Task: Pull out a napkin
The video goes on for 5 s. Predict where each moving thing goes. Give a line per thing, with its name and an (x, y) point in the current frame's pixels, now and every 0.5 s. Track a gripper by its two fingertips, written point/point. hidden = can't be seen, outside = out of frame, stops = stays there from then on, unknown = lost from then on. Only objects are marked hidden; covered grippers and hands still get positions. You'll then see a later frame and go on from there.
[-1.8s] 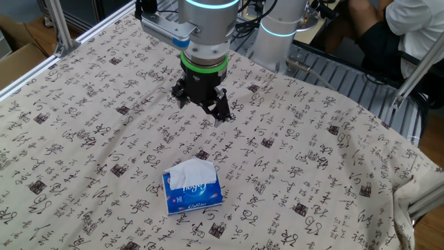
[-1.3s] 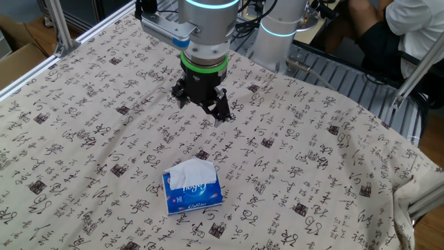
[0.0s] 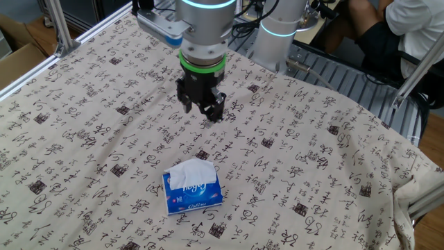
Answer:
gripper: (212, 126)/(187, 109) (202, 122)/(197, 117) (200, 120)/(200, 120) (199, 120)/(199, 120) (196, 123)/(196, 123) (195, 124)/(195, 124) stops

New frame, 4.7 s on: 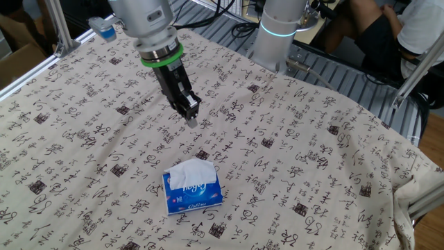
gripper: (194, 126)/(194, 126) (194, 127)/(194, 127) (194, 126)/(194, 126) (194, 126)/(194, 126) (194, 127)/(194, 127) (192, 128)/(192, 128) (189, 132)/(189, 132) (189, 137)/(189, 137) (190, 141)/(190, 141) stops

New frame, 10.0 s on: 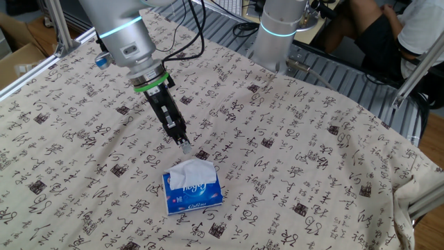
gripper: (190, 151)/(189, 148) (189, 153)/(188, 147) (191, 156)/(190, 150) (191, 157)/(191, 155) (193, 159)/(193, 155) (193, 160)/(193, 155) (193, 162)/(193, 157) stops

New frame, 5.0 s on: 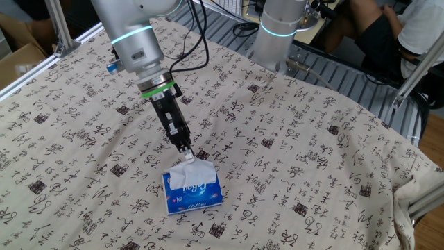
gripper: (193, 162)/(193, 159) (194, 161)/(194, 158) (194, 161)/(194, 158) (194, 161)/(194, 159) (193, 162)/(194, 159) (194, 164)/(194, 161) (194, 167)/(194, 164) (194, 168)/(194, 165) stops

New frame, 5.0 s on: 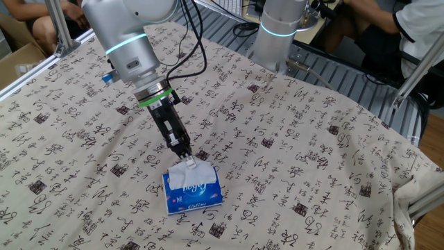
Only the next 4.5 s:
white napkin: (192, 173) (192, 173) (192, 173) (191, 166) (189, 150) (186, 141) (184, 134) (182, 129) (180, 127) (178, 125)
blue tissue pack: (192, 190) (192, 190) (192, 190) (192, 188) (190, 181) (188, 174) (186, 172) stops
gripper: (194, 160)/(194, 160) (192, 151)/(192, 151) (189, 135)/(189, 135) (187, 124)/(187, 124) (186, 115)/(186, 115) (183, 105)/(183, 105) (180, 100)/(180, 100) (179, 99)/(179, 99) (176, 99)/(176, 99) (171, 100)/(171, 100)

